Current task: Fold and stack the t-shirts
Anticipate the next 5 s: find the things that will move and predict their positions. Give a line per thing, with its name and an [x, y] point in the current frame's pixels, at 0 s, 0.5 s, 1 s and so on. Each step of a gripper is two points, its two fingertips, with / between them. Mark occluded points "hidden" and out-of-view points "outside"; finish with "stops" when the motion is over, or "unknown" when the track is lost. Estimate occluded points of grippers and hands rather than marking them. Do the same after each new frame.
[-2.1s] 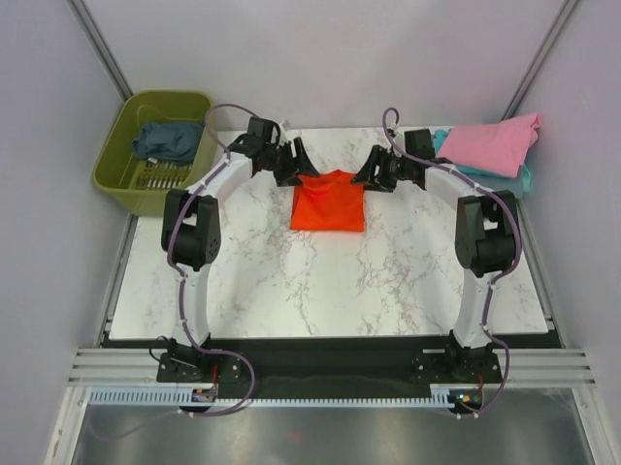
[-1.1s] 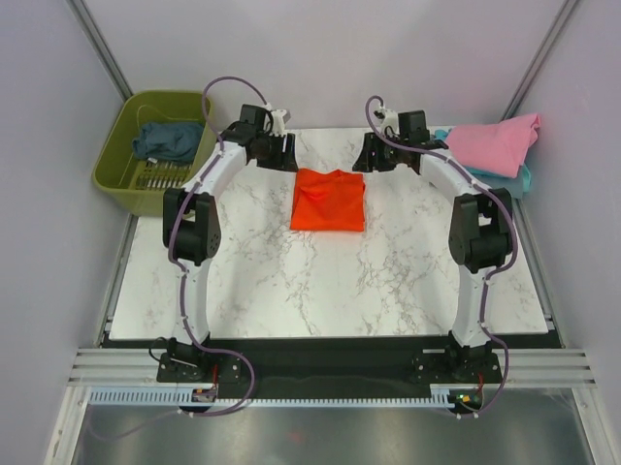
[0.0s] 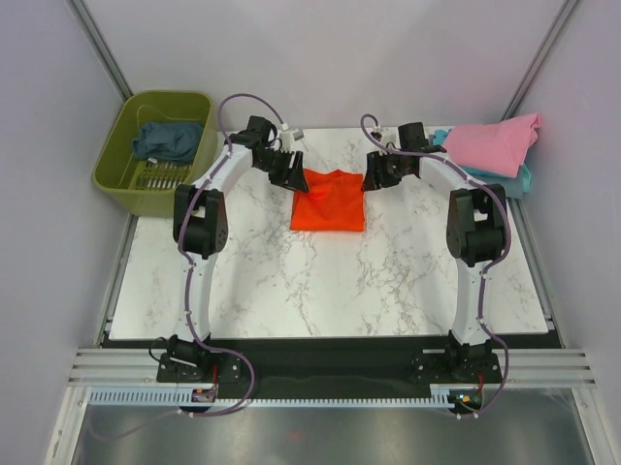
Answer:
orange t-shirt: [328, 201] [328, 201] [328, 201] [328, 201] [326, 197] [325, 190] stops
robot's left gripper: [298, 190]/[308, 192] [299, 192]/[307, 193] [299, 184]/[308, 186] [306, 188]/[306, 188] [306, 176]/[306, 176] [305, 161]/[305, 161] [287, 138]/[305, 143] [305, 152]/[320, 154] [315, 188]/[328, 185] stops
robot's right gripper: [362, 189]/[371, 187] [361, 191]/[369, 189] [354, 191]/[361, 190] [354, 190]/[354, 190] [354, 181]/[354, 181] [355, 167]/[355, 167] [356, 153]/[367, 150] [360, 176]/[371, 180] [354, 182]/[363, 189] [354, 179]/[362, 186] [347, 181]/[353, 188]

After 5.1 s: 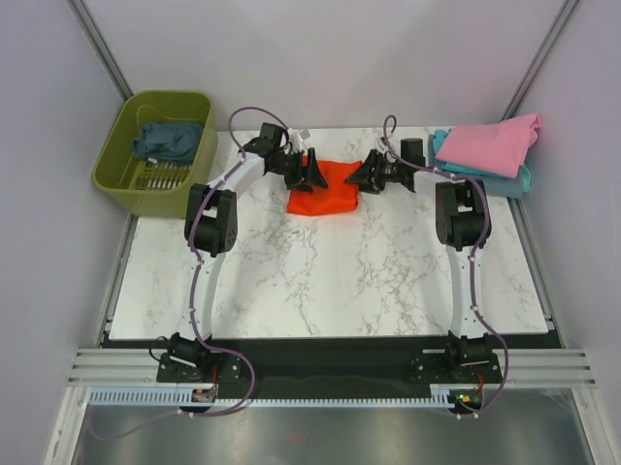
orange t-shirt: [325, 187] [329, 183] [368, 170] [421, 149] [455, 134] [471, 128] [462, 132] [459, 143] [461, 143] [471, 136] [480, 128]
robot's left gripper: [313, 191]/[327, 187] [311, 190]/[326, 187] [292, 166]/[310, 167] [291, 172]/[308, 175] [301, 178]/[317, 182] [302, 187]/[319, 193] [304, 196]/[321, 204] [306, 202]/[322, 211] [310, 210]/[326, 220] stops
robot's right gripper: [345, 183]/[351, 189] [346, 191]/[346, 191] [384, 155]/[384, 155] [435, 141]/[435, 141] [475, 120]/[475, 120] [473, 125]/[473, 125] [472, 129]/[472, 129] [471, 141]/[471, 141] [478, 142]/[478, 142] [500, 137]/[500, 137] [507, 120]/[507, 120]

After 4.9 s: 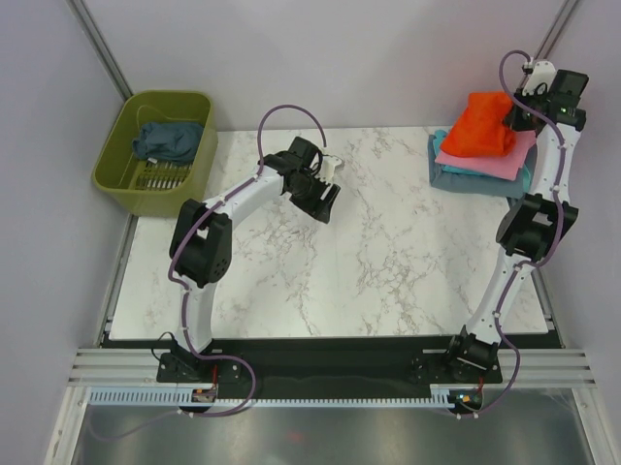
orange t-shirt: [479, 128] [484, 131] [487, 130] [490, 129] [490, 129] [490, 129] [491, 129] [493, 132] stops
robot's right gripper: [506, 121]/[506, 121] [503, 118]/[526, 115] [490, 104]/[515, 100] [436, 142]/[453, 128] [445, 150]/[459, 133] [445, 151]/[454, 139] [450, 152]/[450, 152] [464, 144]/[464, 144] [452, 155]/[463, 144] [423, 150]/[434, 142] [410, 168]/[422, 164]

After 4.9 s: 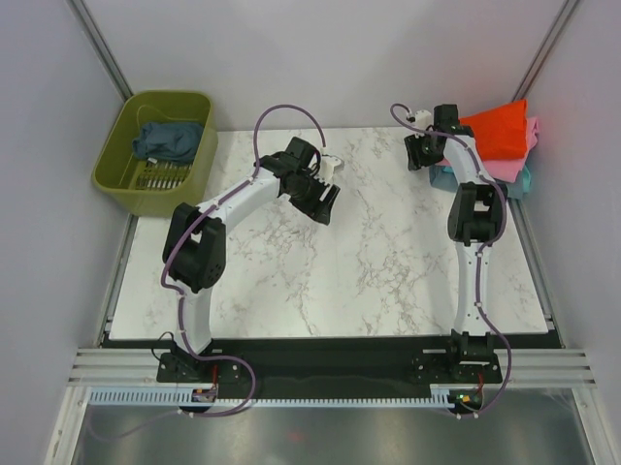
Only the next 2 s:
orange t-shirt: [493, 133] [502, 134] stops
robot's left gripper: [313, 212]/[329, 223] [313, 212]/[329, 223] [314, 209]/[330, 221] [289, 147]/[312, 161] [243, 106]/[280, 119]
robot's right gripper: [409, 169]/[421, 164] [428, 172]/[440, 170] [430, 171]/[442, 167] [388, 124]/[415, 110] [384, 133]/[417, 126]

